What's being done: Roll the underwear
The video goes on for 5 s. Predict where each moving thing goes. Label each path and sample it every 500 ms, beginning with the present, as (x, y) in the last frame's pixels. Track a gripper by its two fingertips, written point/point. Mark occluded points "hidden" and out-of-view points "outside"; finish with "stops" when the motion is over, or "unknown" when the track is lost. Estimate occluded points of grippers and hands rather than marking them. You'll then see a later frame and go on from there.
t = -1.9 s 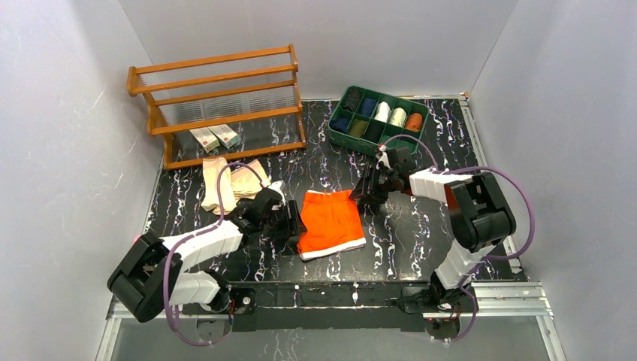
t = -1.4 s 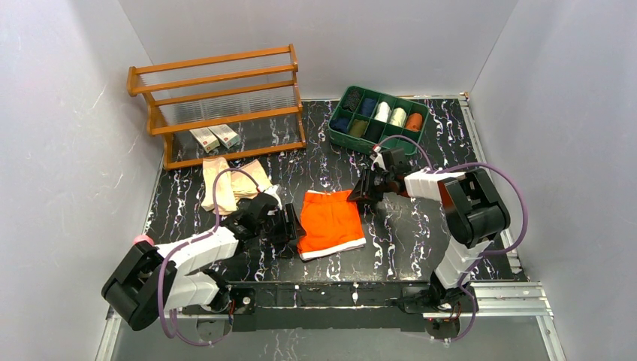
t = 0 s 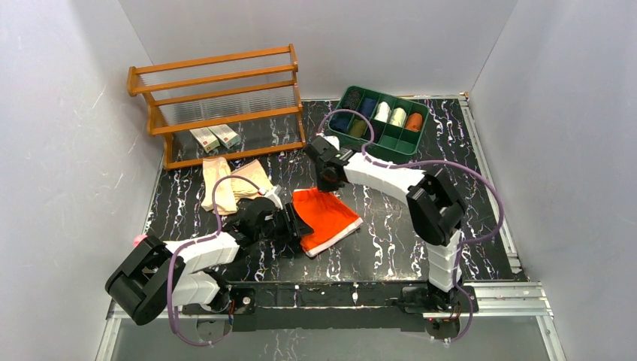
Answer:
orange underwear with white waistband: (323, 220) (316, 221) (310, 222) (306, 222) (306, 219) (307, 216) (307, 215) (306, 215) (303, 216) (301, 218) (302, 222)
robot's left gripper: (303, 233)/(312, 231) (299, 235)/(306, 234) (298, 235)/(303, 234) (297, 235)/(301, 234) (294, 234)/(299, 232) (293, 236)/(297, 235) (293, 236)/(297, 235) (292, 237)/(297, 235) (293, 236)/(298, 234) (295, 234)/(299, 233) (290, 234)/(300, 230)
robot's right gripper: (326, 191)/(326, 190) (304, 196)/(305, 196) (291, 208)/(292, 208) (281, 211)/(288, 210) (281, 187)/(296, 186) (332, 200)/(353, 197) (329, 209)/(347, 208) (330, 207)/(340, 206) (330, 207)/(330, 207) (307, 220)/(307, 220) (308, 236)/(308, 236)

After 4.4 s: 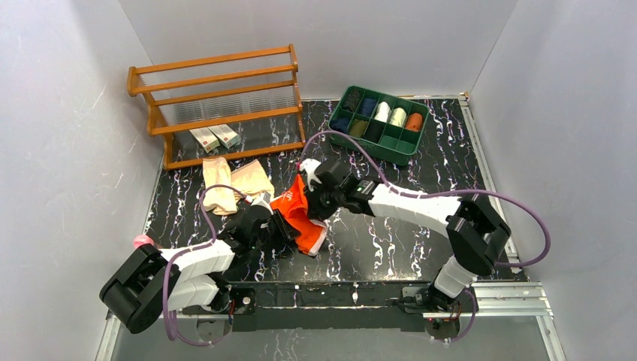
orange underwear with white waistband: (301, 217) (302, 221) (303, 224) (304, 227) stops
robot's left gripper: (295, 234)/(299, 233) (292, 233)/(299, 231) (270, 226)/(291, 218) (271, 209)/(285, 200) (278, 212)/(287, 204) (277, 214)/(284, 208) (277, 215)/(282, 211) (278, 215)/(282, 211) (280, 213)/(282, 211) (281, 197)/(282, 197) (277, 204)/(278, 204)
robot's right gripper: (309, 215)/(309, 215) (308, 234)/(308, 234) (308, 239)/(308, 238) (311, 242)/(311, 242) (310, 240)/(311, 240) (310, 240)/(311, 239) (311, 241)/(312, 241) (311, 241)/(312, 241) (312, 242)/(312, 242) (310, 242)/(311, 241) (307, 250)/(308, 249)

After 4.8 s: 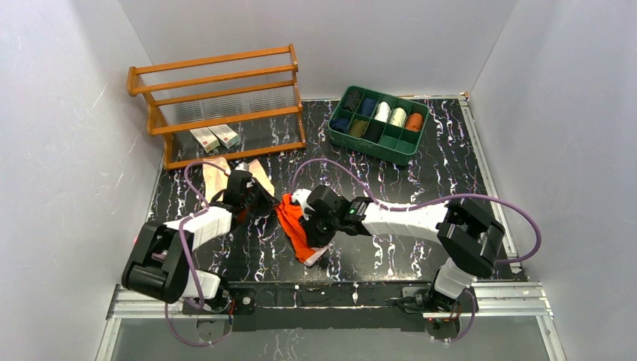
robot's left gripper: (276, 202)/(278, 202) (278, 200)/(279, 199) (274, 201)/(280, 199) (269, 191)/(280, 184) (279, 198)/(287, 191) (284, 203)/(290, 198) (288, 198)/(289, 198) (287, 205)/(288, 204) stops
robot's right gripper: (308, 245)/(309, 244) (306, 253)/(307, 252) (305, 255)/(306, 253) (304, 255)/(306, 253) (304, 254)/(306, 253) (304, 254)/(305, 253) (305, 253)/(306, 251) (306, 258)/(316, 246) (303, 250)/(310, 244) (305, 257)/(312, 250) (309, 255)/(309, 255)

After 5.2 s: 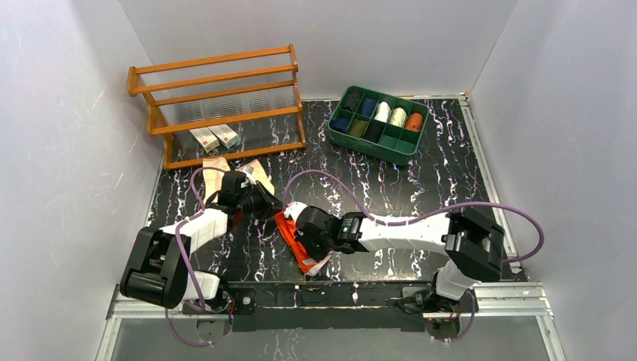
orange underwear with white waistband: (302, 242) (297, 248) (293, 253) (289, 258) (288, 262) (288, 265) (290, 260) (293, 255) (308, 235) (317, 221) (317, 221)
robot's left gripper: (286, 208)/(287, 207) (282, 214)/(283, 213) (275, 222)/(276, 221) (273, 224)/(274, 223) (267, 221)/(276, 217) (260, 223)/(276, 215) (267, 240)/(279, 231) (283, 227)/(286, 225) (323, 189)/(332, 187) (283, 203)/(303, 199) (254, 214)/(280, 206)
robot's right gripper: (309, 254)/(309, 254) (305, 259)/(305, 259) (295, 274)/(296, 273) (285, 290)/(292, 281) (281, 259)/(287, 252) (291, 254)/(293, 253) (290, 258)/(291, 257) (299, 234)/(309, 230) (334, 218)/(347, 216) (331, 229)/(338, 228) (309, 259)/(316, 256)

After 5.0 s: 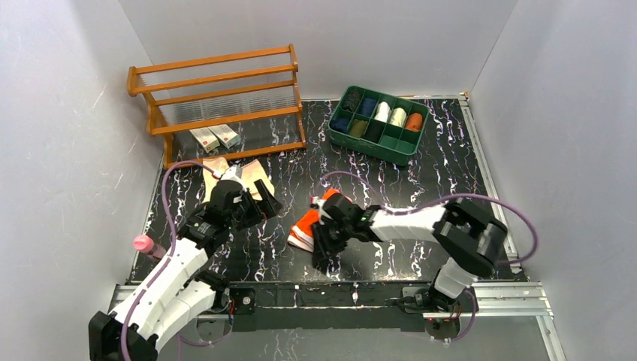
robot's left gripper: (255, 214)/(281, 206) (234, 215)/(261, 204) (256, 218)/(280, 209) (294, 239)/(316, 233) (287, 230)/(311, 222) (294, 205)/(317, 198) (288, 206)/(312, 201) (281, 227)/(303, 222) (285, 237)/(304, 232) (294, 244)/(304, 241) (301, 246)/(308, 245)
robot's right gripper: (313, 260)/(319, 258) (264, 236)/(274, 230) (296, 181)/(312, 174) (315, 194)/(332, 190) (322, 211)/(337, 208) (325, 239)/(338, 240) (323, 234)/(338, 239) (323, 235)/(333, 240) (325, 242)/(327, 244) (322, 239)/(332, 246) (317, 242)/(324, 246)

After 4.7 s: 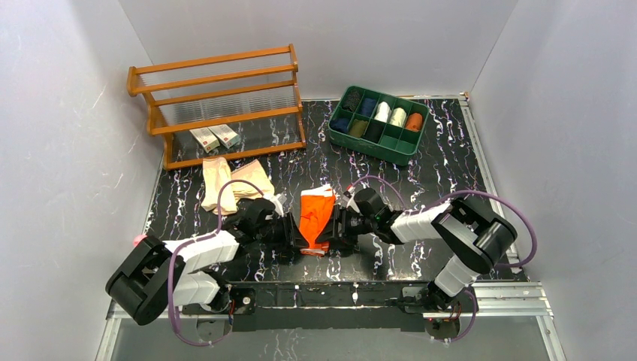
robot's left gripper: (300, 246)/(307, 245) (301, 246)/(309, 245) (293, 243)/(309, 239) (299, 249)/(308, 245) (301, 248)/(307, 246) (302, 247)/(304, 246) (293, 248)/(295, 247) stops
robot's right gripper: (316, 241)/(326, 246) (319, 244)/(322, 246) (319, 248)/(319, 248) (317, 248)/(317, 248) (317, 248)/(317, 248) (312, 241)/(322, 246) (321, 234)/(334, 213) (319, 257)/(314, 238) (315, 257)/(309, 241) (310, 256)/(306, 246) (307, 252)/(307, 251)

